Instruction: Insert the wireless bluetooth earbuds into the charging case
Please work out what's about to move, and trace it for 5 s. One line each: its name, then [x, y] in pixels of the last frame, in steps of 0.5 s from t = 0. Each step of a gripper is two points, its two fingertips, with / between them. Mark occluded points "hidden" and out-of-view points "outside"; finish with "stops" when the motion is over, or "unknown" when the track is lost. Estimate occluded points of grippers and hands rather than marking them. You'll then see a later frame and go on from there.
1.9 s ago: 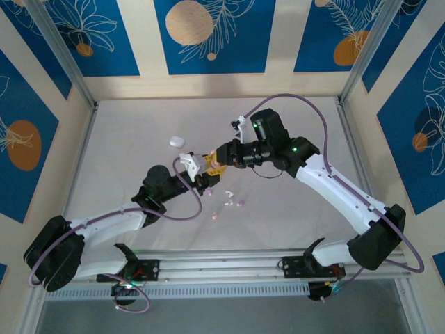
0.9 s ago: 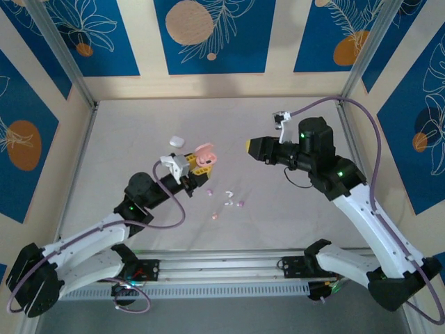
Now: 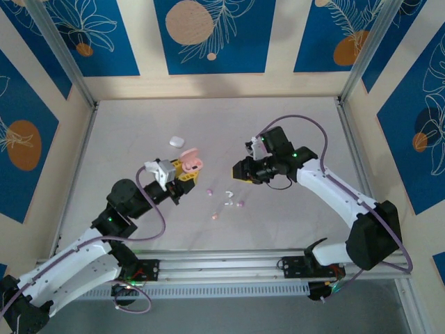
pink charging case: [191, 161] [186, 161] [178, 160] [170, 159] [164, 159] [165, 158] [166, 158] stops
pink earbud: [215, 216] [215, 216] [215, 216] [215, 216] [215, 216] hidden hidden hidden [225, 214] stops
pink earbud: [188, 167] [184, 167] [176, 166] [168, 166] [162, 165] [163, 165] [164, 164] stops
robot's left gripper: [191, 163]/[197, 170] [186, 164]/[192, 171] [179, 160]/[186, 166] [168, 160]/[175, 165] [163, 162]/[171, 167] [165, 162]/[172, 167] [166, 162]/[173, 167] stops
robot's right gripper: [232, 176]/[238, 178] [223, 191]/[230, 193] [223, 197]/[230, 198] [217, 202]/[224, 204] [215, 213]/[222, 214] [212, 215]/[221, 215] [212, 216]/[221, 215] [226, 217]/[234, 215] [234, 212]/[242, 210] [224, 212]/[234, 212] [223, 212]/[232, 213]

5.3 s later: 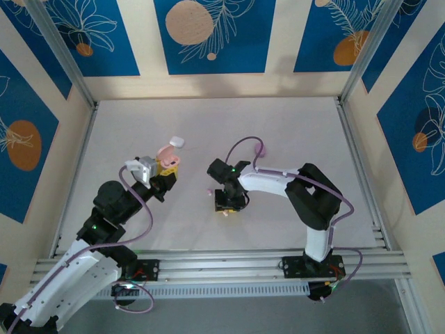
pink charging case: [168, 157] [169, 157] [170, 157] [172, 157] [194, 163] [205, 168] stops
pink earbud: [225, 214] [227, 213] [227, 213] [228, 211] [230, 176] [217, 171] [212, 171] stops
pink earbud: [166, 162] [167, 162] [167, 162] [170, 163] [190, 168] [201, 172] stops
robot's left gripper: [168, 160]/[176, 165] [169, 160]/[176, 165] [169, 160]/[176, 165] [171, 161]/[178, 166] [195, 167]/[200, 174] [208, 171]/[211, 179] stops
robot's right gripper: [221, 210]/[229, 210] [222, 209]/[229, 209] [223, 211]/[229, 210] [225, 210]/[229, 209] [232, 163]/[235, 163] [214, 167]/[216, 167] [211, 167]/[213, 168] [209, 167]/[212, 167] [209, 167]/[213, 166] stops

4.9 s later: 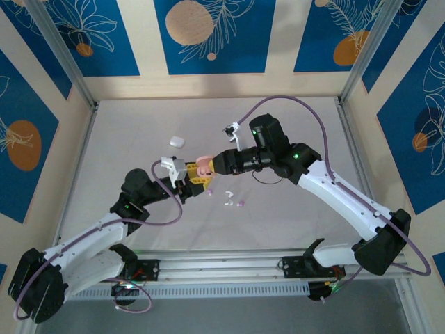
pink charging case: [205, 166] [205, 166] [203, 164] [200, 161] stops
pink earbud: [210, 172] [211, 171] [238, 178] [266, 185] hidden [282, 188] [282, 186] [282, 183] [279, 183] stops
robot's left gripper: [207, 169]/[210, 177] [207, 169]/[210, 177] [206, 168]/[209, 176] [203, 164]/[207, 171] [199, 163]/[204, 170] stops
robot's right gripper: [210, 166]/[215, 165] [211, 166]/[214, 165] [216, 161]/[220, 160] [227, 157]/[233, 157] [285, 182]/[292, 187] [280, 183]/[287, 189] [274, 186]/[282, 191] [277, 179]/[285, 184] [278, 176]/[285, 180] [275, 179]/[281, 181] [275, 180]/[280, 182]

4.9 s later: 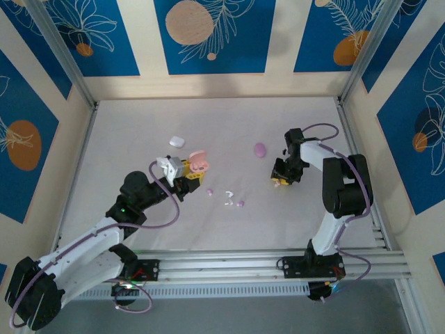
pink earbud: [277, 184] [277, 184] [274, 182] [261, 166] hidden hidden hidden hidden hidden hidden hidden
robot's left gripper: [198, 165]/[203, 172] [198, 165]/[203, 172] [198, 165]/[203, 172] [202, 167]/[207, 174] [206, 170]/[210, 177] [206, 169]/[210, 176] [206, 169]/[210, 176] [206, 168]/[210, 175] stops
robot's right gripper: [274, 179]/[280, 182] [275, 180]/[280, 182] [274, 181]/[278, 182] [252, 154]/[256, 154] [216, 162]/[220, 160] [215, 163]/[219, 161] [214, 160]/[218, 158] [212, 162]/[216, 160] stops

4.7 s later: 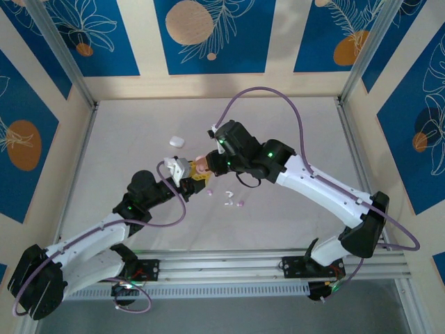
robot's right gripper: [210, 161]/[214, 159] [209, 161]/[214, 160] [207, 163]/[212, 161] [210, 166]/[215, 164] [214, 163]/[218, 162] [218, 166]/[221, 165] [220, 168]/[224, 166] [221, 168]/[225, 166] [216, 170]/[220, 168] [213, 171]/[216, 169] [215, 175]/[217, 172]

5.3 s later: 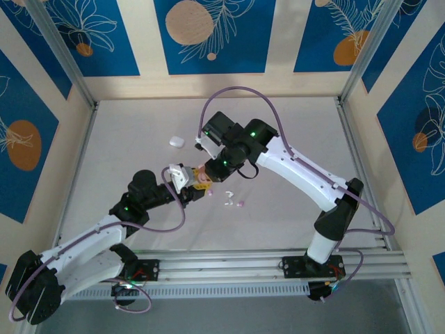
pink charging case: [206, 173] [207, 175] [207, 174] [200, 168] [196, 165] [197, 167] [198, 168] [198, 168] [198, 168] [200, 168] [203, 169]
pink earbud: hidden hidden hidden hidden [264, 192] [260, 194] [257, 196] [256, 196] [256, 195] [254, 186] hidden
pink earbud: [202, 177] [203, 179] [203, 178] [197, 173] [194, 171] [194, 172] [195, 174] [195, 174] [195, 174] [197, 173] [199, 174]
robot's left gripper: [206, 175]/[210, 183] [207, 176]/[211, 184] [206, 175]/[210, 183] [200, 168]/[205, 175] [194, 167]/[200, 174] [195, 168]/[200, 176] [196, 170]/[201, 177] [197, 170]/[202, 178] [197, 170]/[202, 178] [201, 171]/[205, 178] [203, 171]/[208, 179]
robot's right gripper: [212, 176]/[216, 172] [214, 178]/[217, 176] [215, 176]/[218, 173] [264, 176]/[267, 176] [260, 197]/[264, 197] [256, 197]/[260, 197] [254, 196]/[261, 197] [254, 194]/[261, 194] [256, 194]/[260, 194] [249, 176]/[253, 175] [223, 163]/[226, 161]

